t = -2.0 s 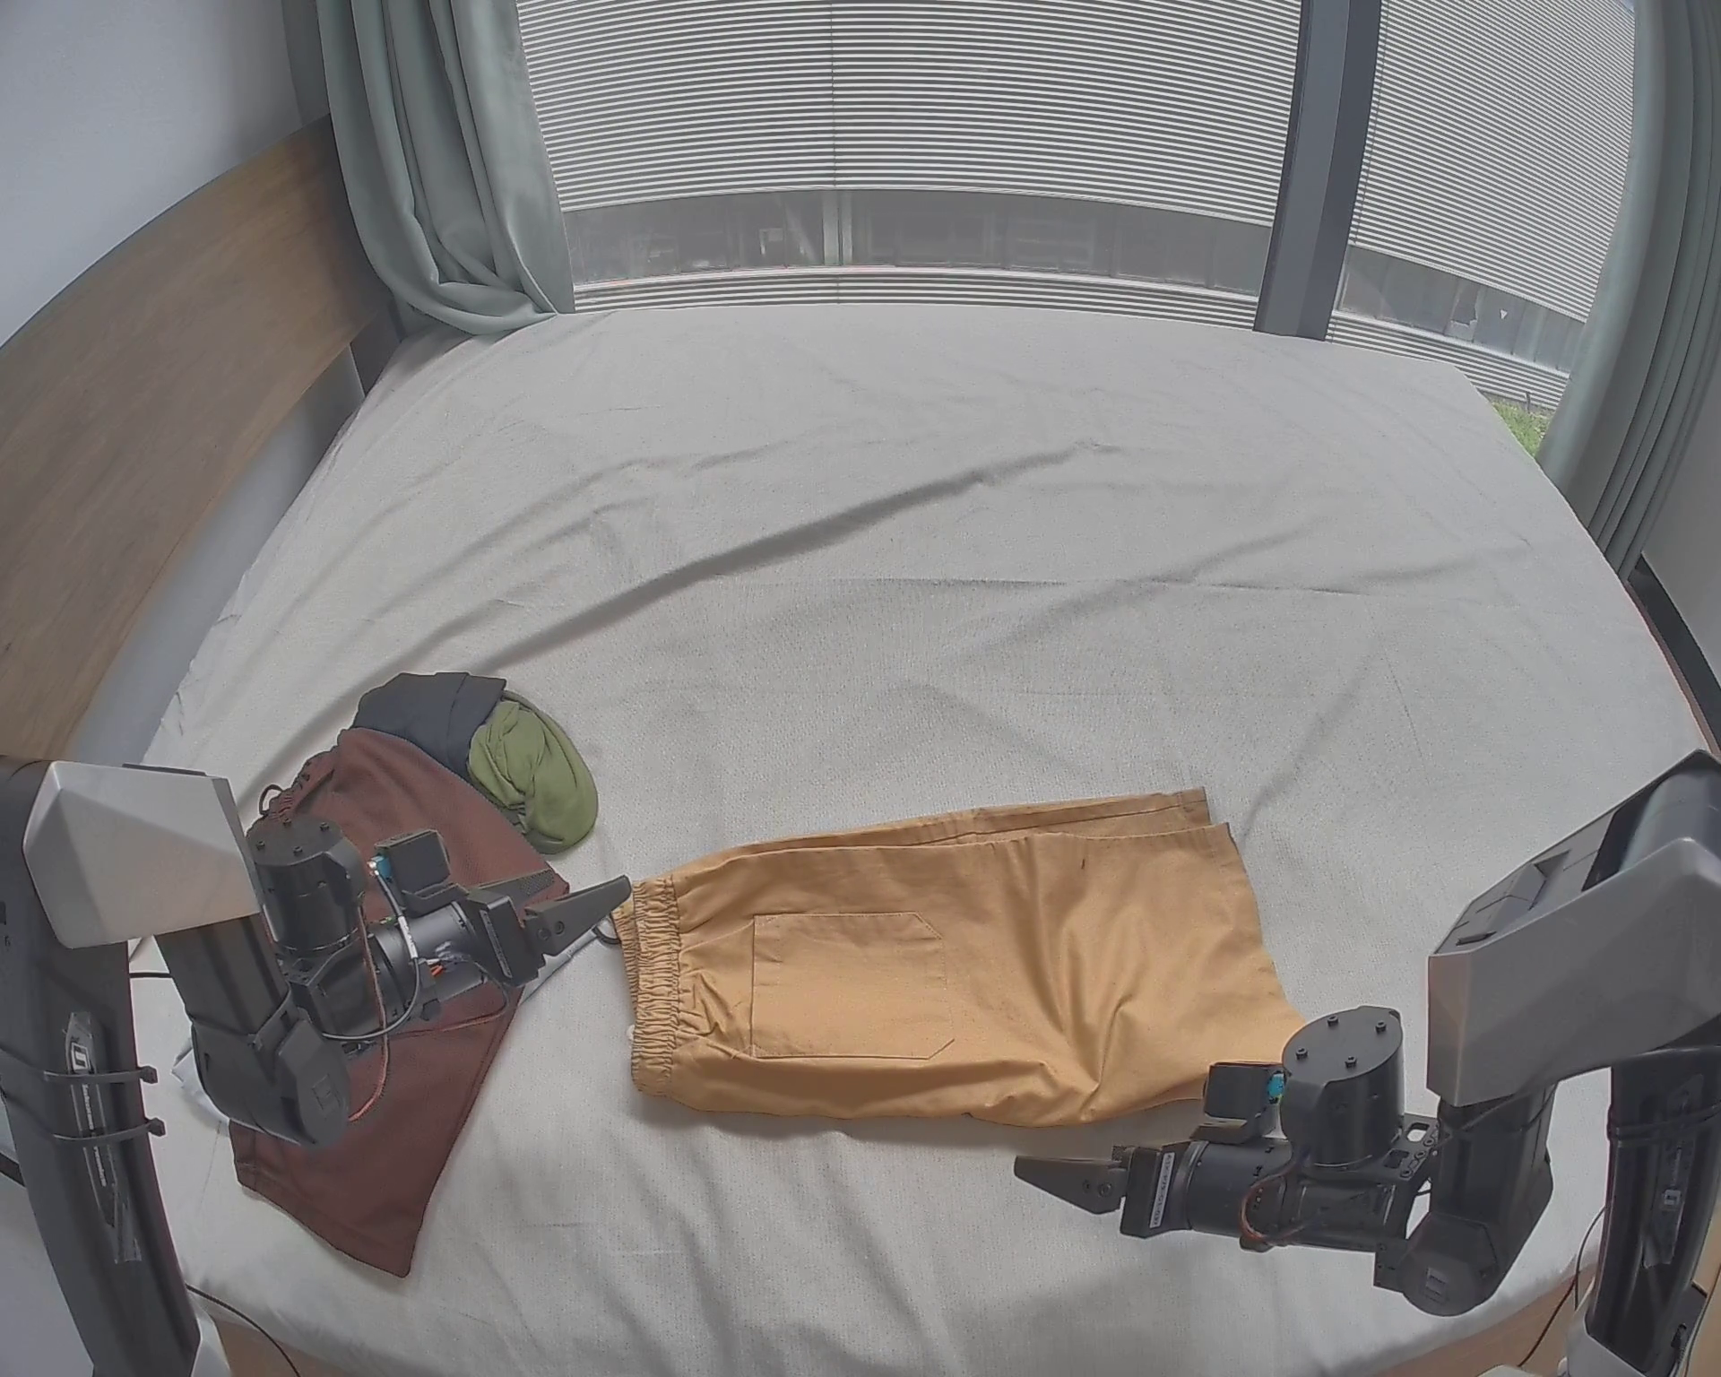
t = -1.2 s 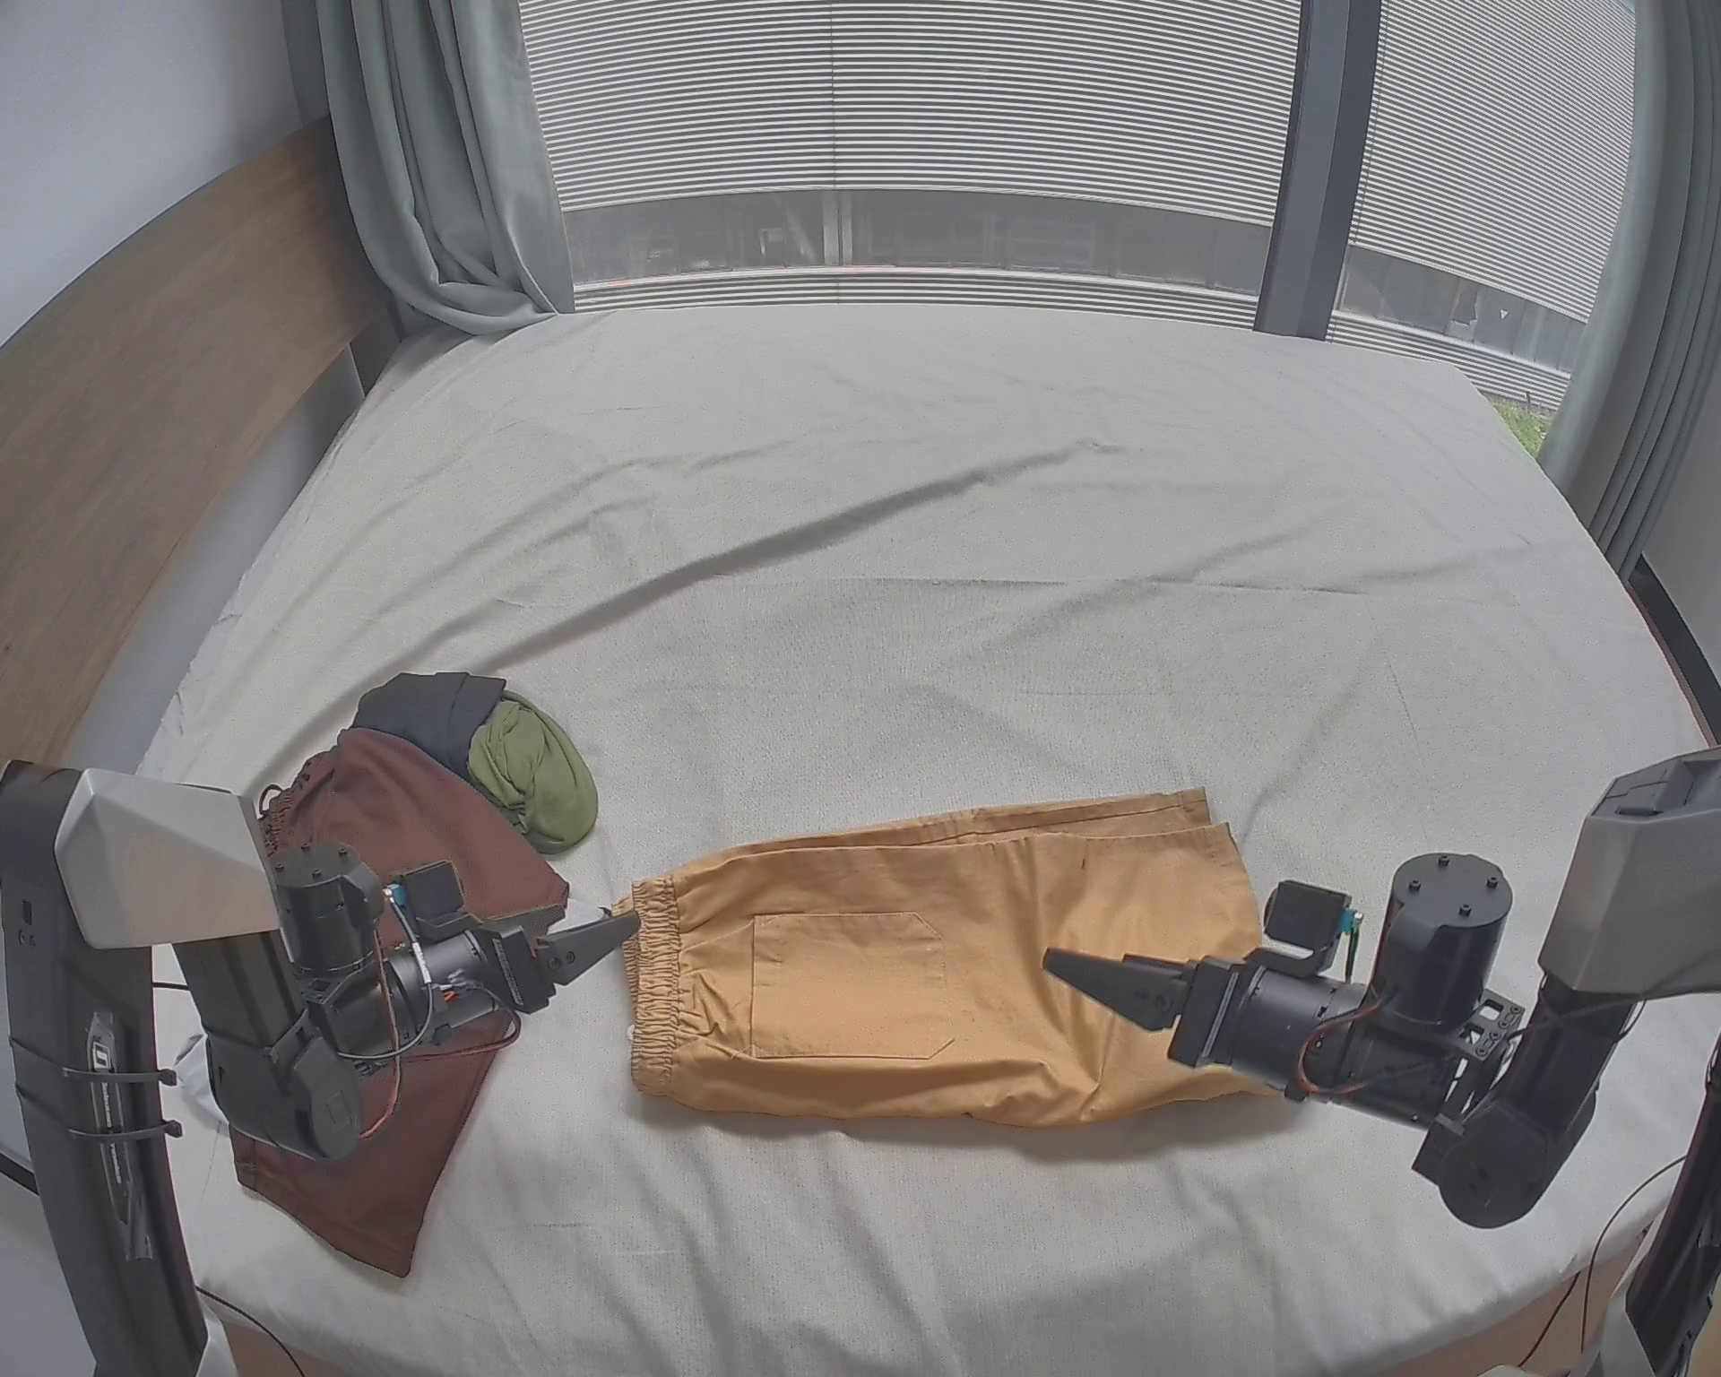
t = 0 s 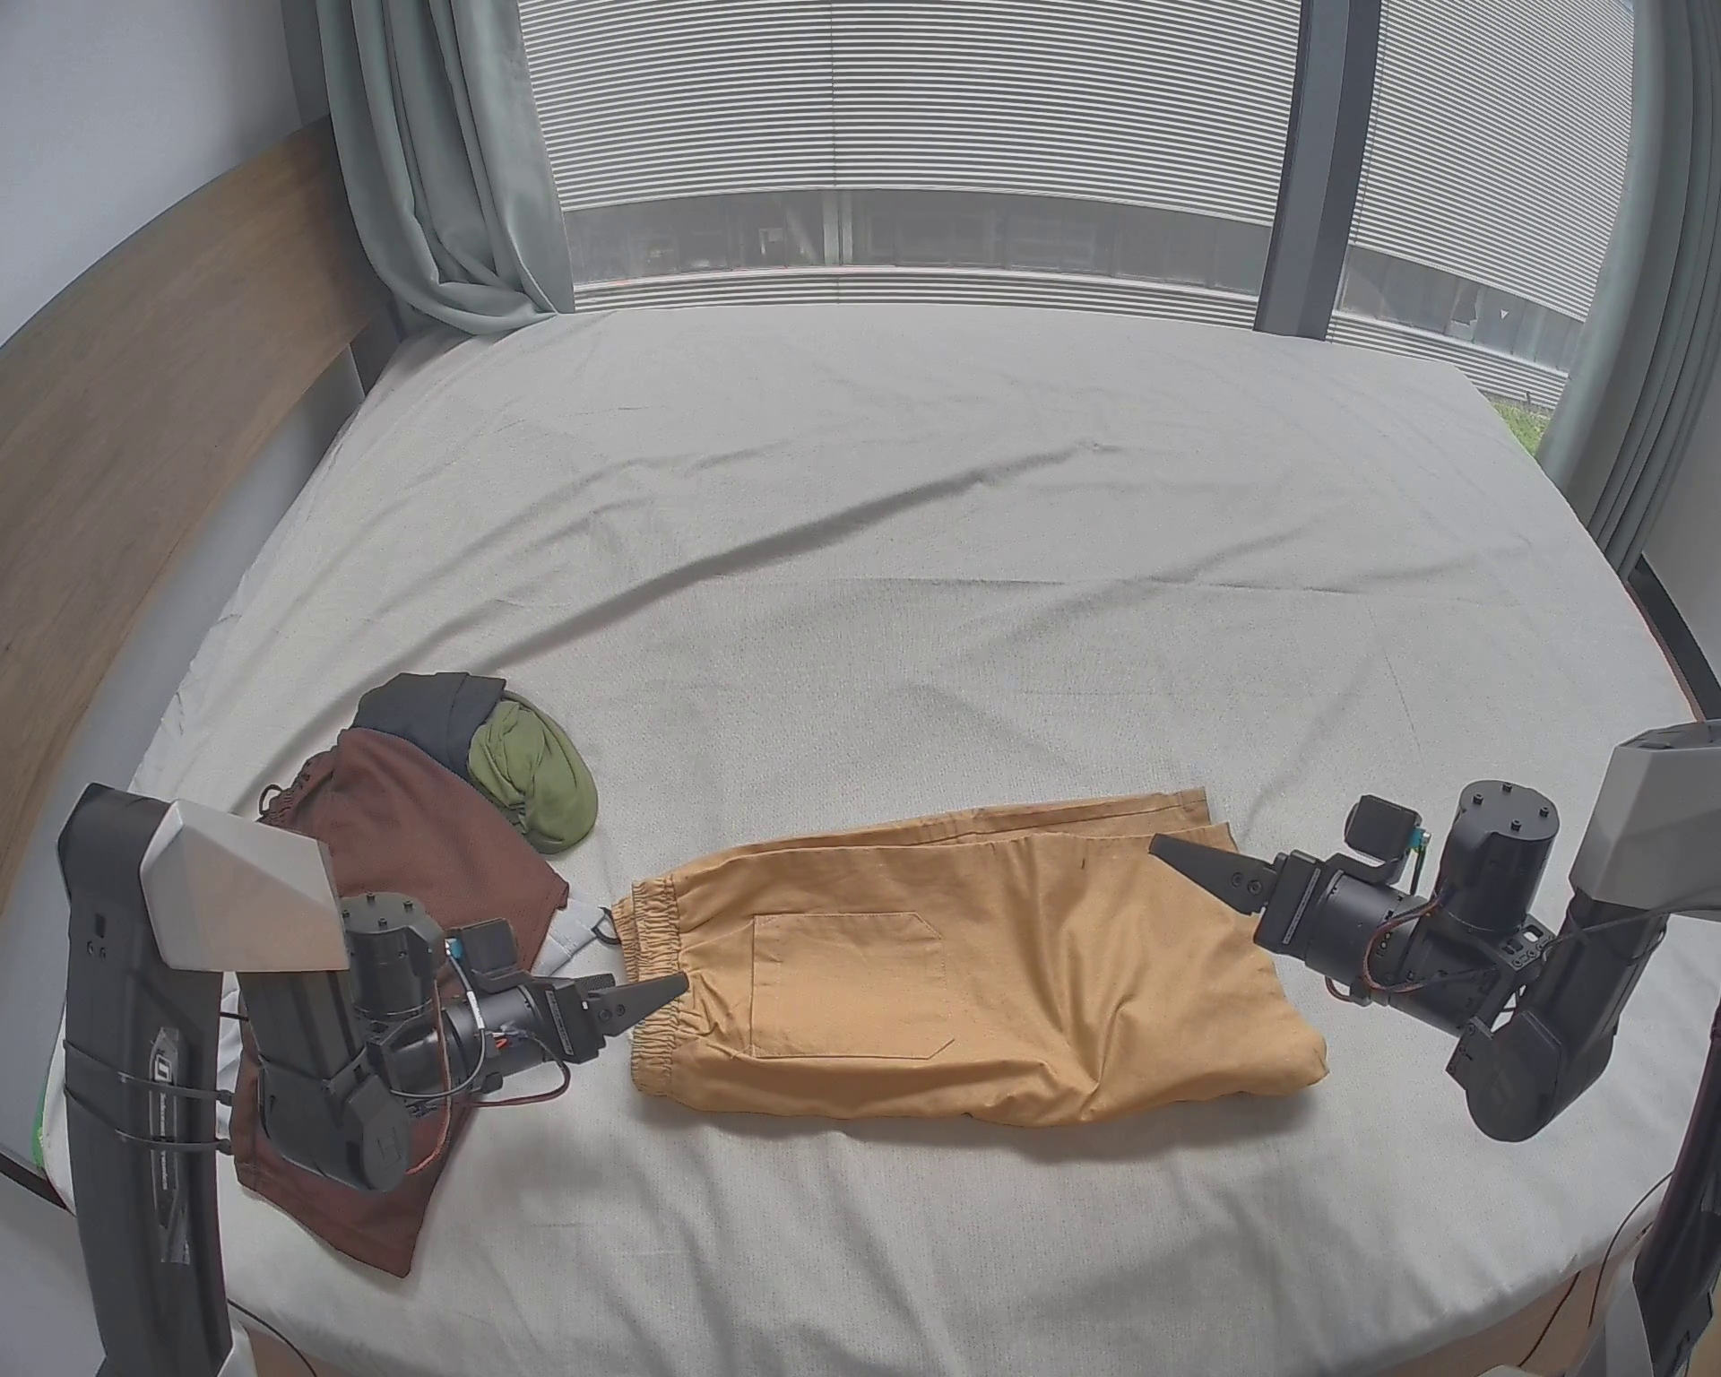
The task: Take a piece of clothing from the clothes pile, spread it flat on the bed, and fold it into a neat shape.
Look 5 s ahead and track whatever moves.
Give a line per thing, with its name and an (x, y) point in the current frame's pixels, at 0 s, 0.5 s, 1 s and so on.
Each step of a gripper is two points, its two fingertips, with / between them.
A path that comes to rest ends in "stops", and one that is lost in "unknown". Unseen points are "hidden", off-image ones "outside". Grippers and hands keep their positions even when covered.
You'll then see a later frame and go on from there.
tan shorts: (973, 971) (973, 971) (973, 971) (973, 971) (963, 966) (940, 967) (908, 972) (883, 977) (872, 978) (876, 979) (895, 977)
robot's left gripper: (615, 979)/(685, 982) (639, 1005)/(708, 992) (663, 1000)/(732, 973) (676, 993)/(721, 975) (668, 958)/(677, 953) (643, 947)/(652, 943) (608, 943)/(616, 939) (573, 940)/(579, 935) (549, 930)/(555, 925) (601, 904)/(608, 900) (662, 891)/(670, 888)
robot's right gripper: (1160, 837)/(1219, 860) (1155, 846)/(1215, 869) (1150, 853)/(1211, 875) (1149, 857)/(1210, 879) (1146, 863)/(1208, 884) (1143, 871)/(1205, 892) (1141, 877)/(1203, 898) (1139, 883)/(1201, 903) (1133, 887)/(1197, 907) (1120, 902)/(1186, 918) (1109, 916)/(1177, 930)

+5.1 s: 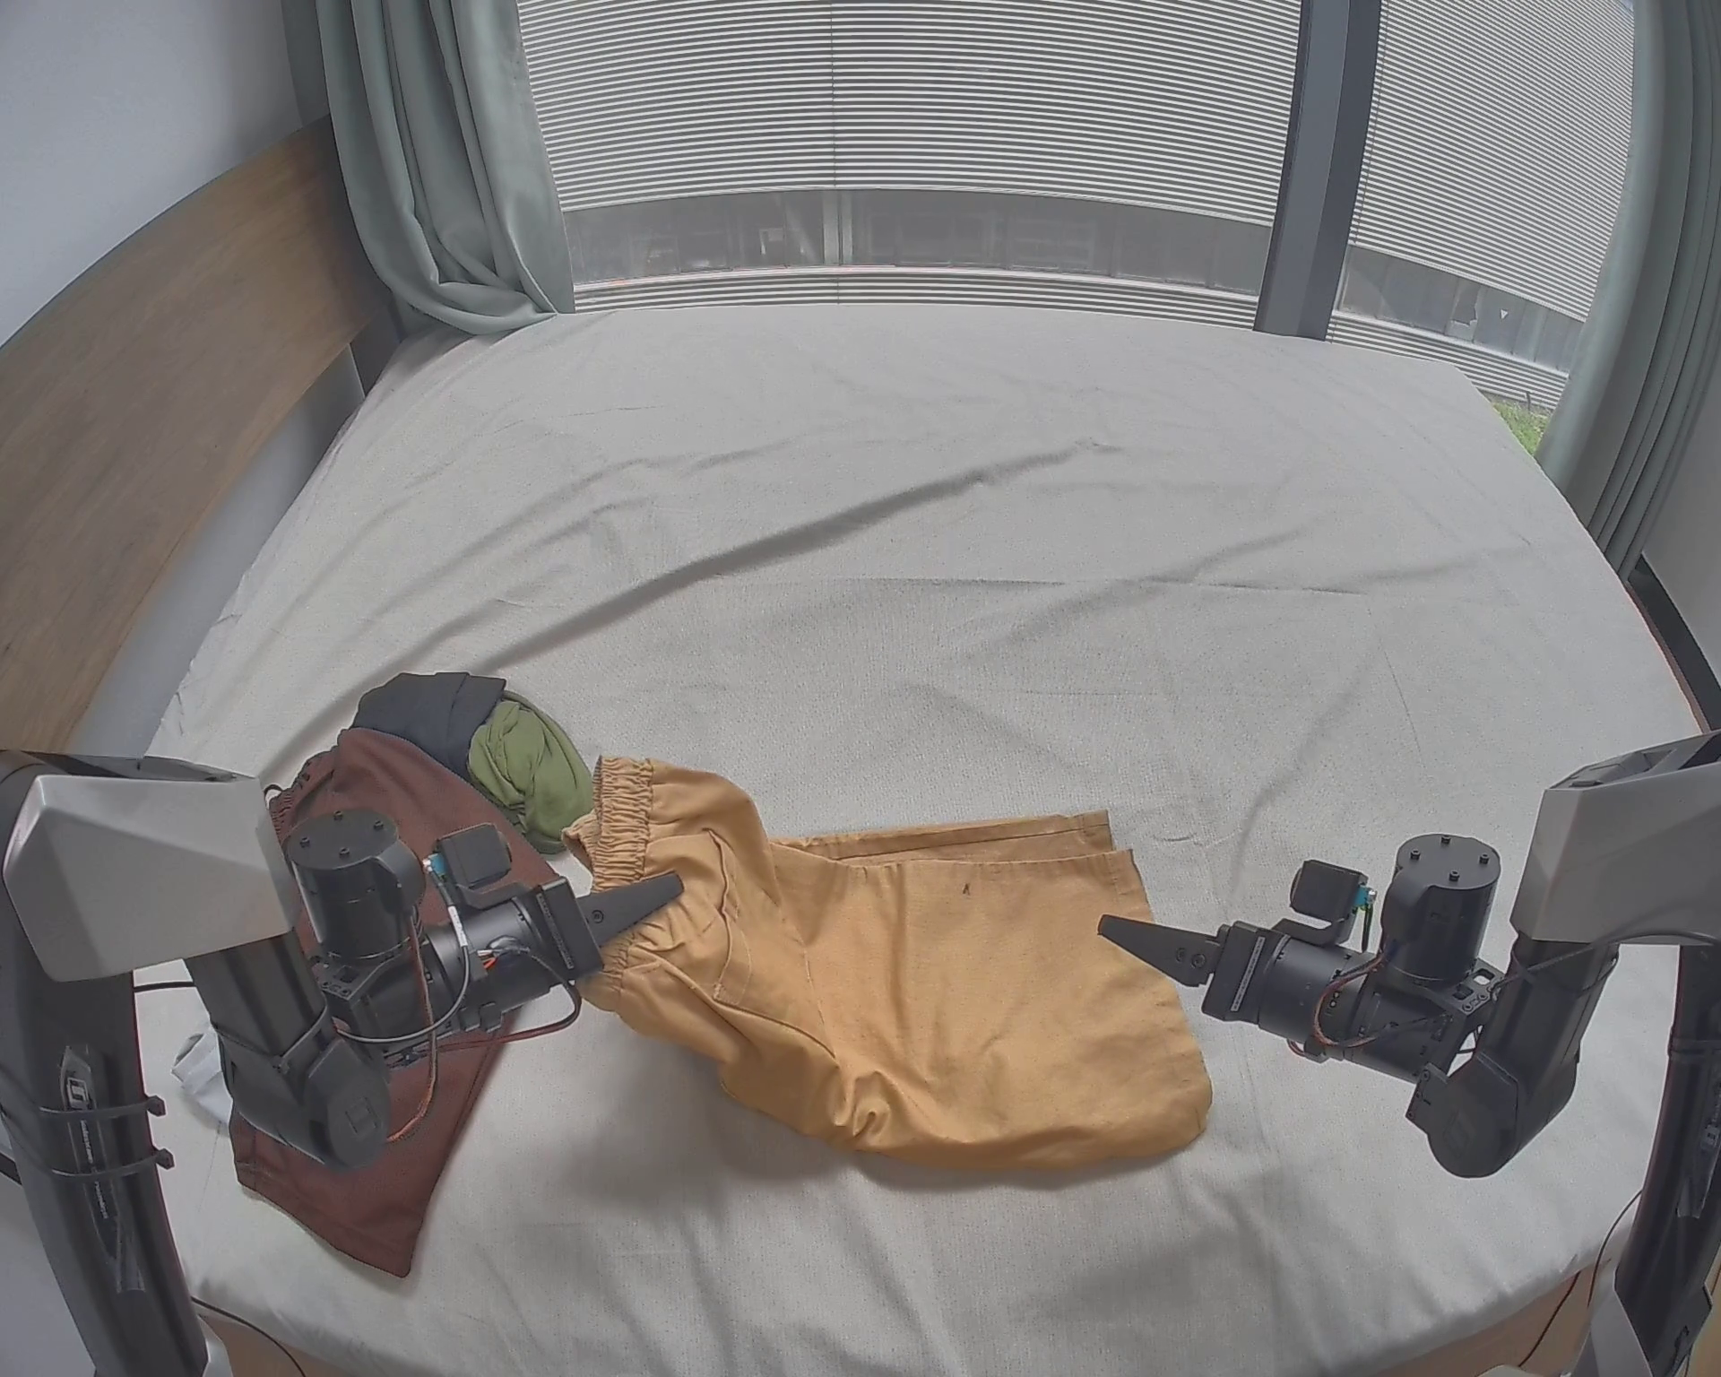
tan shorts: (898, 976) (944, 974) (971, 974) (986, 980) (1002, 986) (1011, 990) stops
robot's left gripper: (672, 879)/(680, 876) (781, 867)/(791, 864) (859, 873)/(869, 871) (930, 882)/(940, 879) (963, 909)/(974, 907) (991, 930)/(1002, 928) (975, 936)/(1018, 927) (932, 930)/(1010, 912) (833, 891)/(907, 868) (656, 855)/(708, 837) (554, 830)/(602, 835)
robot's right gripper: (1108, 917)/(1176, 931) (1107, 915)/(1175, 928) (1111, 903)/(1180, 918) (1120, 869)/(1187, 886) (1132, 839)/(1197, 857) (1132, 837)/(1197, 856) (1131, 836)/(1196, 854) (1129, 839)/(1195, 857) (1125, 847)/(1191, 863) (1109, 861)/(1177, 875) (1106, 865)/(1174, 879)

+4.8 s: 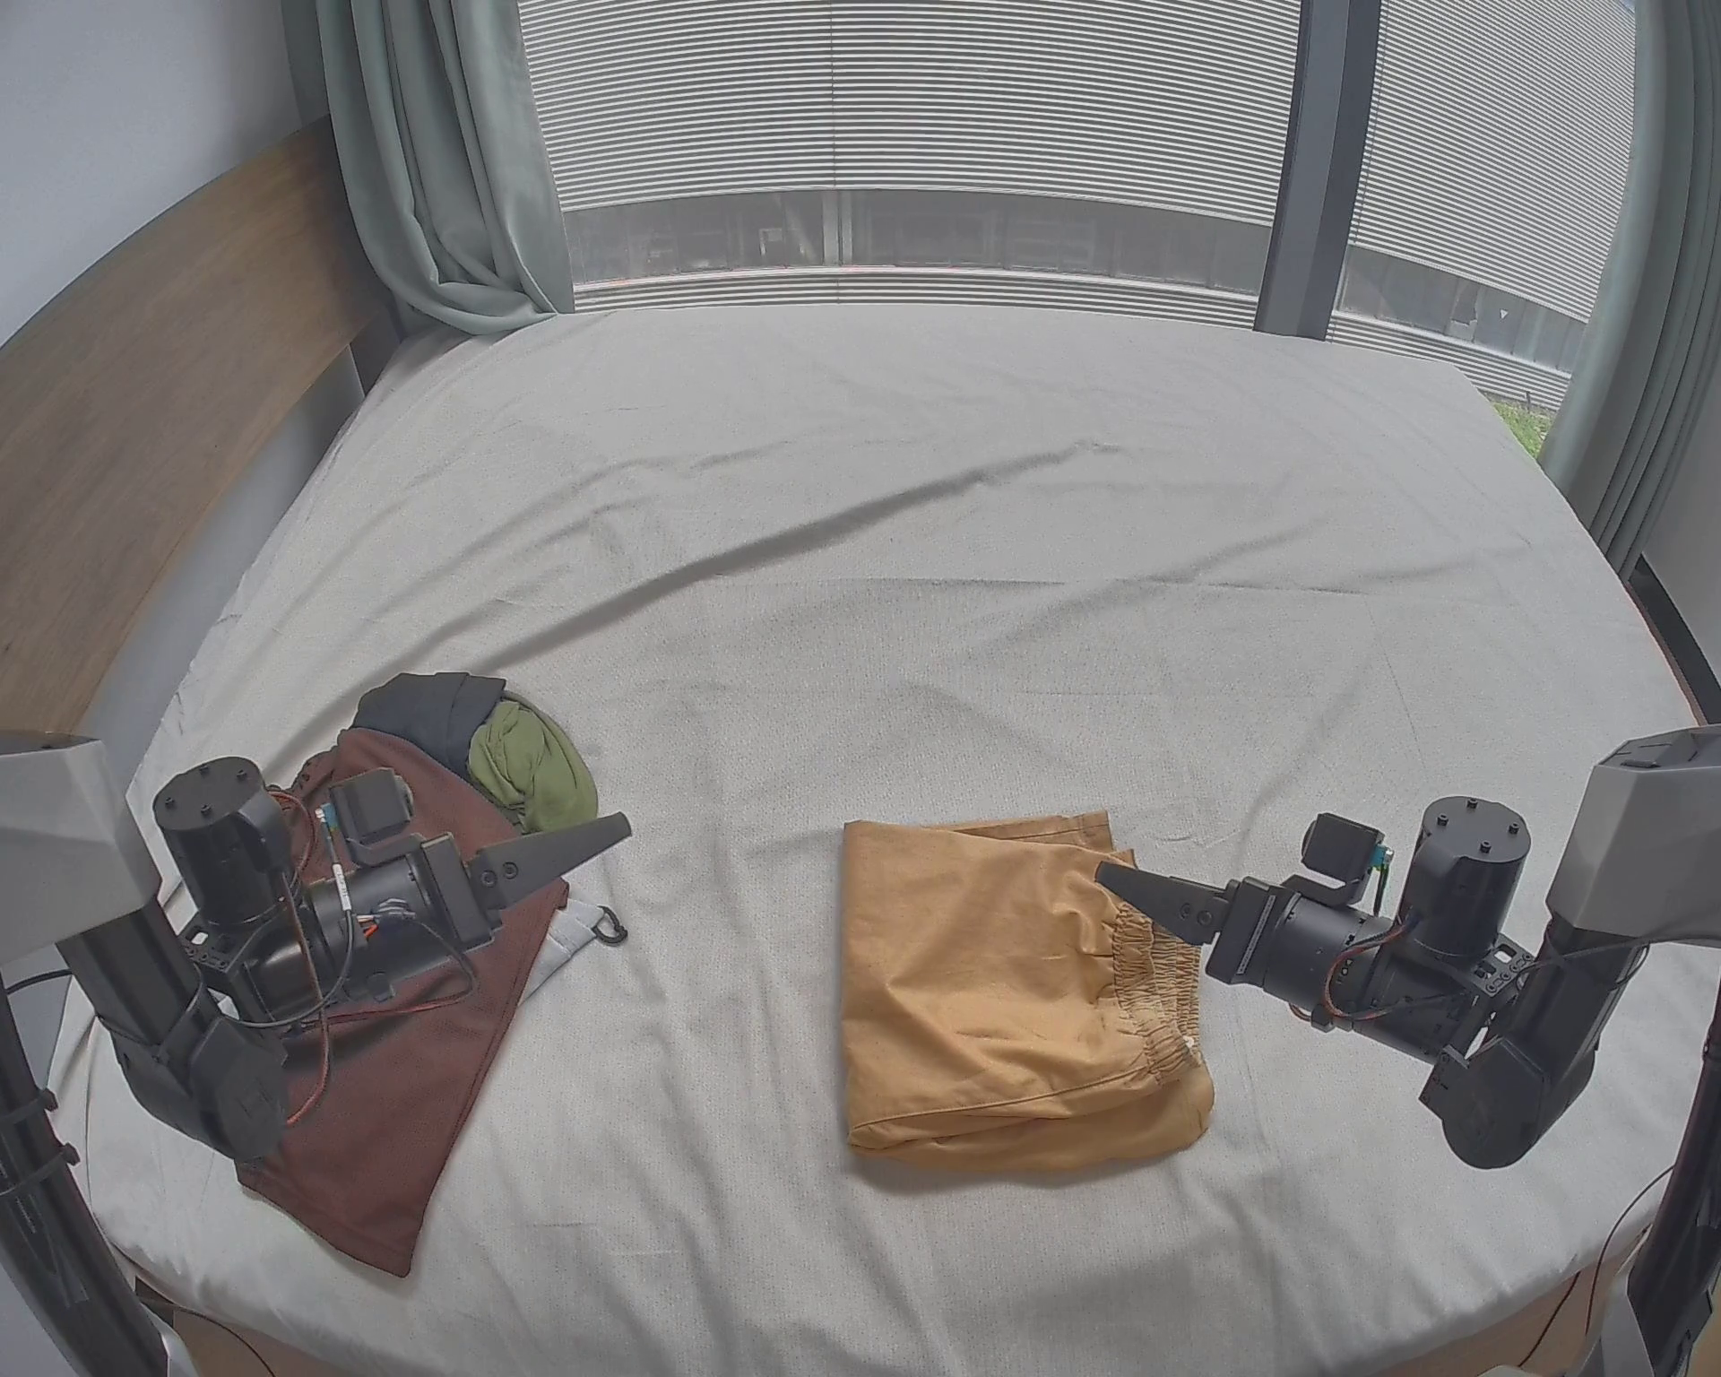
tan shorts: (1022, 998) (1022, 998) (1022, 998) (1021, 998) (1019, 998) (1018, 998) (1016, 998) (1015, 995) (1012, 992) (1005, 977) (992, 954)
robot's left gripper: (573, 841)/(613, 825) (510, 822)/(570, 856) (481, 818)/(552, 879) (488, 846)/(561, 931) (502, 870)/(574, 956) (510, 876)/(581, 963) (516, 880)/(587, 968) (517, 881)/(588, 969) stops
robot's right gripper: (1106, 864)/(1174, 877) (1107, 867)/(1175, 880) (1113, 887)/(1183, 898) (1127, 991)/(1205, 989) (1123, 1057)/(1201, 1057) (1107, 1097)/(1186, 1095) (1059, 1076)/(1134, 1090) (1068, 1068)/(1123, 1079) (1085, 1075)/(1094, 1076) (1078, 1014)/(1087, 1016) (1068, 937)/(1077, 939)

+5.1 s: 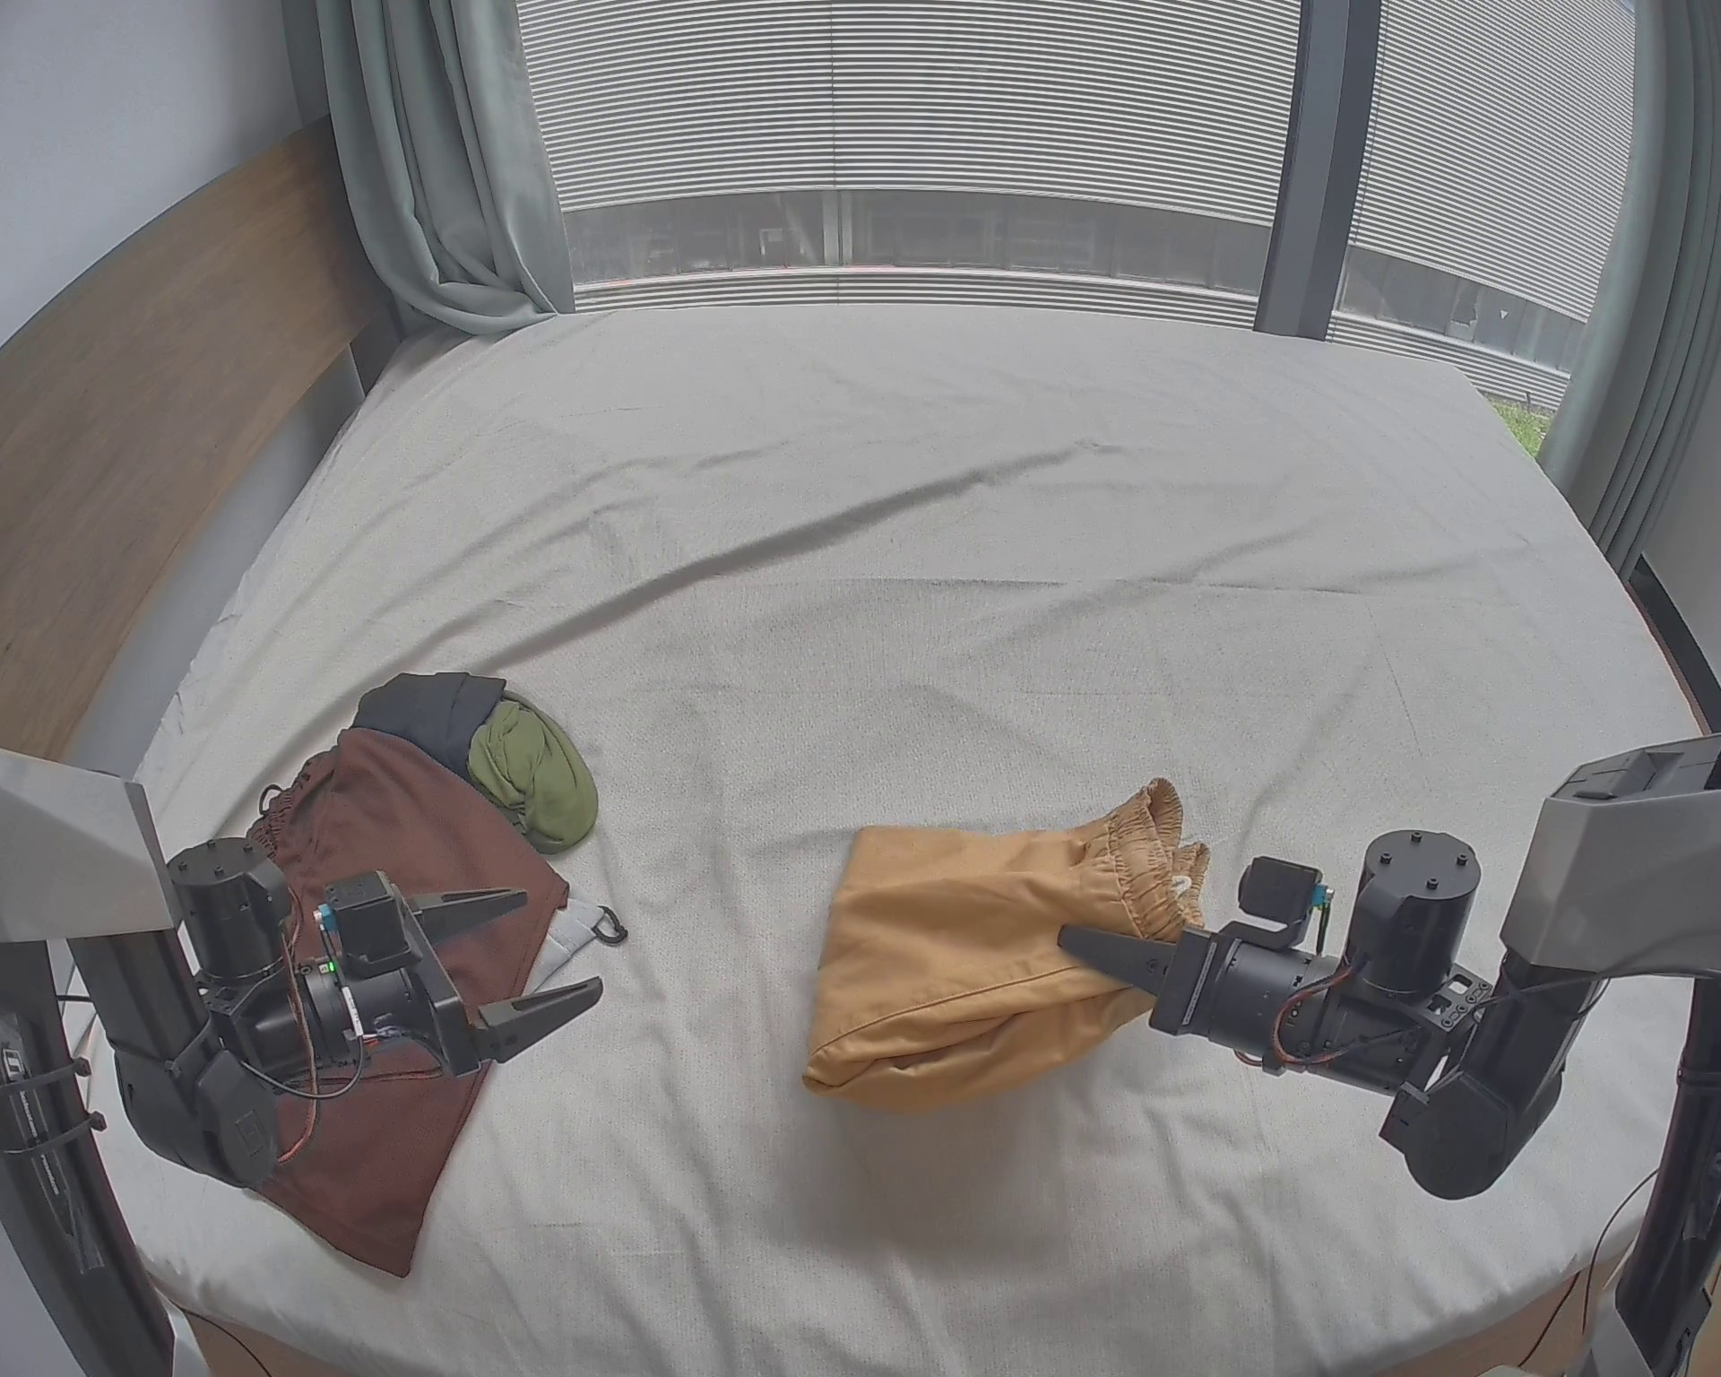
tan shorts: (990, 949) (978, 905) (958, 841) (934, 755) (915, 708) (907, 669) (901, 685) (905, 763) (913, 807) (916, 816) (919, 820)
robot's right gripper: (1066, 923)/(1074, 924) (1051, 851)/(1059, 853) (1027, 753)/(1035, 757) (1001, 670)/(1009, 675) (965, 638)/(974, 644) (952, 608)/(961, 614) (948, 612)/(957, 617) (963, 764)/(972, 766) (974, 870)/(982, 871) (948, 883)/(1016, 893) (953, 999)/(1031, 991)

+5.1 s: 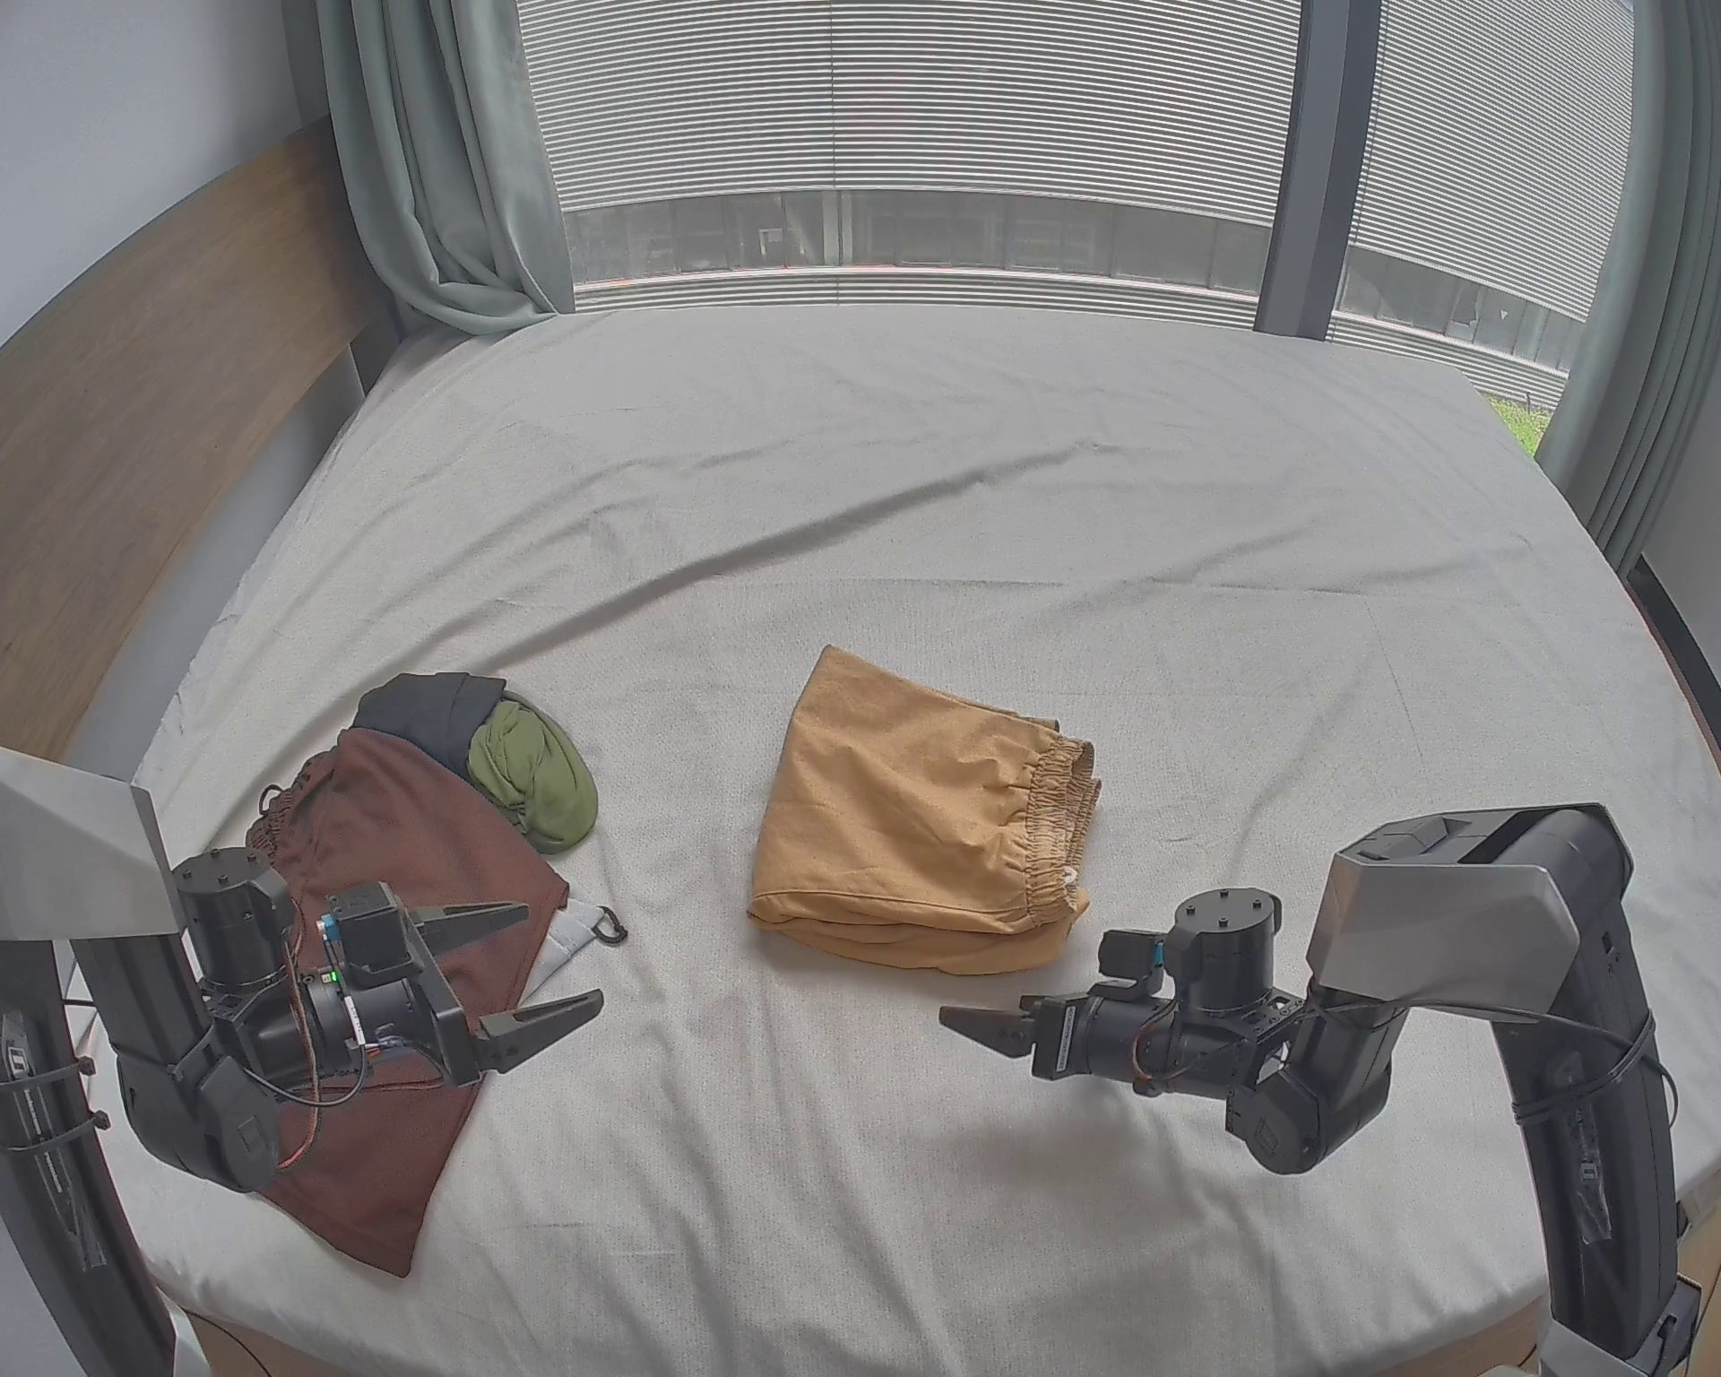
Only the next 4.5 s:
robot's left gripper: (524, 909)/(594, 995) (525, 909)/(595, 995) (527, 911)/(596, 997) (527, 911)/(596, 996) (529, 914)/(597, 999) (557, 889)/(613, 1004) (542, 968)/(567, 1166) (433, 946)/(452, 1224) (362, 1052)/(386, 1363) (206, 1274)/outside
robot's right gripper: (940, 1018)/(1020, 1006) (879, 971)/(959, 957) (904, 829)/(980, 833) (942, 867)/(1013, 873) (954, 849)/(1027, 859) (1071, 803)/(1149, 805) (1297, 767)/(1372, 749) (1551, 815)/(1603, 790) (1642, 1022)/(1684, 961) (1659, 1105)/outside

